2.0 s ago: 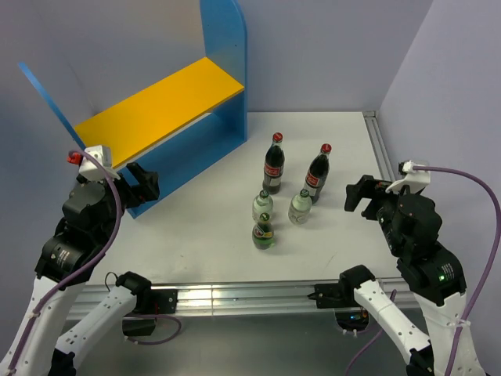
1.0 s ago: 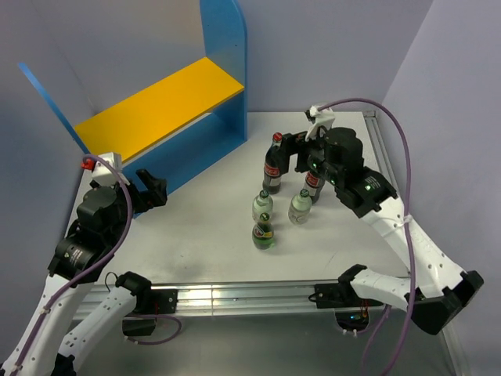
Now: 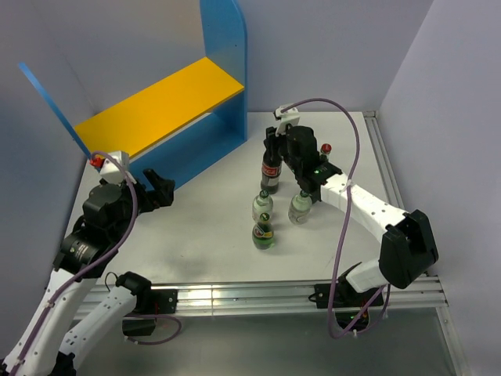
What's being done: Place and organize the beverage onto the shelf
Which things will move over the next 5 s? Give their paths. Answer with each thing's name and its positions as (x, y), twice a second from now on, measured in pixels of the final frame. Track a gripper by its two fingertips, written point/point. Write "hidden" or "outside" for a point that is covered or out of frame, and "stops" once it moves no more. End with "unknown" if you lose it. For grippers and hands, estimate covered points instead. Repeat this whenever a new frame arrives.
Coca-Cola glass bottle: (272, 165) (260, 163) (245, 155) (242, 165) (240, 168) (236, 164) (234, 163) (231, 164) (228, 168) (231, 169) (225, 164)
robot's left gripper: (145, 186)/(173, 181) (170, 160)/(197, 159) (212, 149)/(235, 161) (230, 160)/(254, 179) (230, 162)/(252, 178) (225, 163)/(245, 177) (222, 163)/(244, 178) (220, 163)/(241, 175) (223, 165)/(240, 175) (223, 162)/(242, 172) (215, 164)/(235, 171)
robot's right gripper: (265, 141)/(274, 138) (250, 140)/(258, 136) (229, 127)/(237, 120) (224, 145)/(230, 137) (221, 153)/(228, 143) (213, 151)/(220, 141) (210, 151)/(217, 141) (206, 152)/(214, 142) (203, 154)/(210, 144) (206, 150)/(215, 140) (224, 130)/(245, 111)

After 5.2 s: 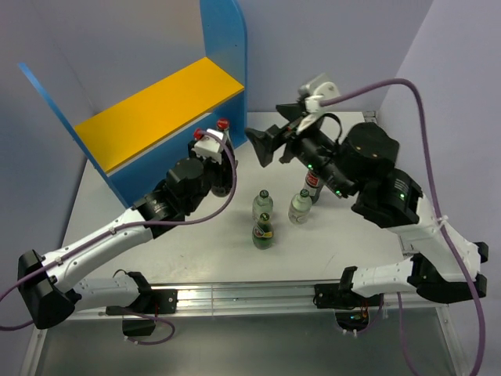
Coca-Cola glass bottle: (223, 161) (209, 102) (196, 71) (192, 58) (190, 49) stops
Coca-Cola glass bottle: (316, 176) (316, 176) (316, 176) (316, 176) (316, 176) (316, 176) (316, 176) (316, 176) (316, 176) (314, 172) (310, 159)
robot's left gripper: (215, 153)/(236, 160) (200, 91)/(223, 93) (185, 67)/(207, 67) (177, 57)/(199, 55) (179, 46)/(200, 44) (175, 45)/(205, 43) (158, 46)/(190, 42) (139, 85)/(170, 75) (154, 121)/(182, 116) (182, 131)/(209, 131) (230, 132)/(252, 148)
robot's right gripper: (246, 127)/(276, 106) (292, 149)/(326, 136) (297, 163)/(330, 153) (297, 170)/(329, 161) (301, 173)/(333, 164) (298, 174)/(330, 165) (300, 159)/(332, 159) (311, 146)/(340, 149) (316, 148)/(329, 149) (316, 144)/(325, 144) (309, 128)/(318, 126)

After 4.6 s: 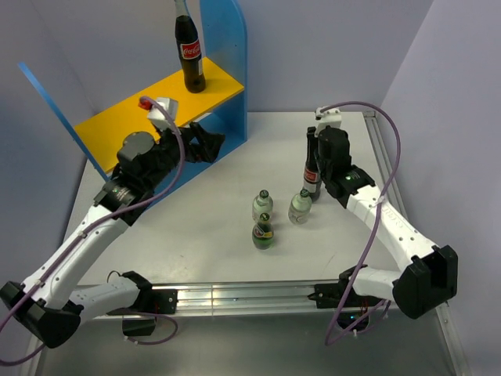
Coca-Cola glass bottle: (313, 171) (309, 155) (290, 155) (271, 157) (262, 158) (259, 157) (254, 154) (240, 154) (217, 131) (180, 93) (146, 80)
robot's left gripper: (198, 131)/(224, 136) (238, 132)/(258, 150) (259, 136)/(273, 160) (259, 144)/(272, 169) (259, 143)/(272, 168) (261, 145)/(272, 167) (258, 143)/(270, 160) (239, 141)/(255, 154) (217, 139)/(236, 146) (171, 81)/(197, 81) (128, 79)/(152, 74)
robot's right gripper: (313, 142)/(322, 141) (304, 124)/(314, 122) (269, 117)/(278, 111) (249, 130)/(258, 122) (245, 134)/(254, 126) (246, 133)/(254, 125) (244, 127)/(253, 119) (236, 115)/(254, 101) (261, 114)/(281, 101) (294, 133)/(323, 128) (303, 144)/(332, 139)

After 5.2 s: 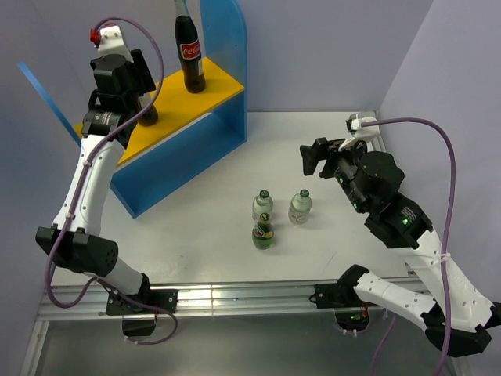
Coca-Cola glass bottle: (133, 80) (134, 73) (138, 68) stops
green glass bottle: (263, 233) (263, 233) (263, 233) (263, 233) (263, 233) (263, 233) (263, 233) (263, 232) (260, 228) (250, 208) (247, 200)
robot's left gripper: (121, 77)/(144, 72) (123, 70)/(145, 65) (126, 66)/(149, 62) (119, 60)/(152, 53) (99, 53)/(134, 44) (92, 77)/(126, 64) (146, 139)/(176, 138) (160, 173)/(187, 176) (171, 171)/(197, 176) (199, 175)/(219, 187) (225, 193)/(241, 217)
robot's right gripper: (303, 146)/(331, 141) (301, 150)/(328, 145) (297, 150)/(325, 145) (297, 152)/(324, 146) (287, 154)/(317, 148) (270, 179)/(295, 168) (257, 219)/(276, 202) (254, 221)/(267, 211) (256, 219)/(263, 213) (242, 191)/(249, 184) (237, 179)/(244, 172)

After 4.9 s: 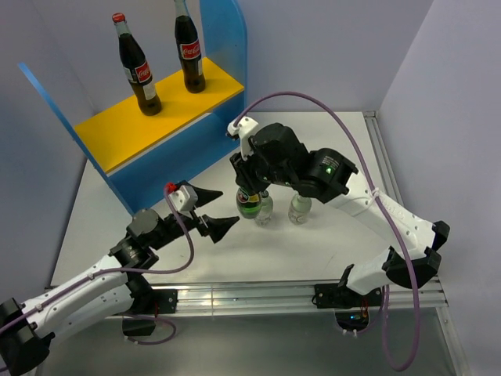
green glass bottle: (249, 199) (243, 204) (240, 206) (239, 205) (236, 203) (230, 201) (227, 201) (226, 202) (223, 197) (197, 178) (183, 171)
robot's left gripper: (222, 193)/(238, 216) (228, 194)/(245, 220) (235, 198)/(251, 223) (238, 200)/(252, 221) (236, 198)/(251, 216) (228, 196)/(244, 211) (225, 200)/(241, 215) (224, 201)/(241, 216) (220, 198)/(238, 211) (192, 178)/(214, 179) (177, 176)/(197, 172)
robot's right gripper: (238, 181)/(245, 174) (231, 187)/(238, 179) (228, 192)/(234, 184) (226, 194)/(232, 186) (220, 190)/(226, 182) (211, 187)/(224, 174) (226, 167)/(228, 165) (220, 179)/(221, 179) (226, 176)/(227, 175) (259, 162)/(282, 155) (270, 166)/(292, 159)

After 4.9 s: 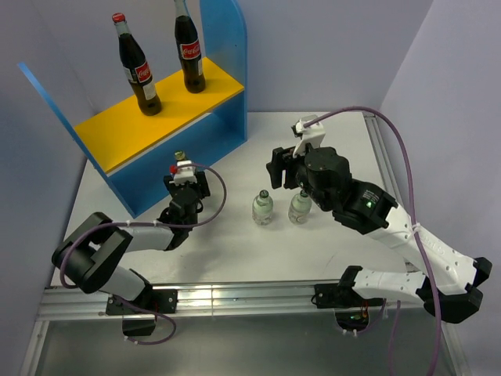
green glass bottle: (186, 172) (173, 168) (174, 163) (184, 152) (201, 138) (210, 128) (212, 126) stops
robot's left gripper: (181, 177)/(201, 174) (168, 178)/(187, 171) (163, 175)/(180, 165) (176, 161)/(193, 153) (197, 145)/(215, 141) (201, 136)/(218, 134) (204, 135)/(222, 134) (205, 129)/(225, 127) (204, 134)/(227, 132) (202, 139)/(225, 138) (202, 151)/(227, 149)
robot's right gripper: (268, 164)/(291, 157) (273, 165)/(295, 158) (271, 169)/(292, 160) (270, 171)/(291, 162) (272, 171)/(293, 162) (275, 171)/(295, 162) (278, 172)/(298, 162) (280, 172)/(300, 162) stops

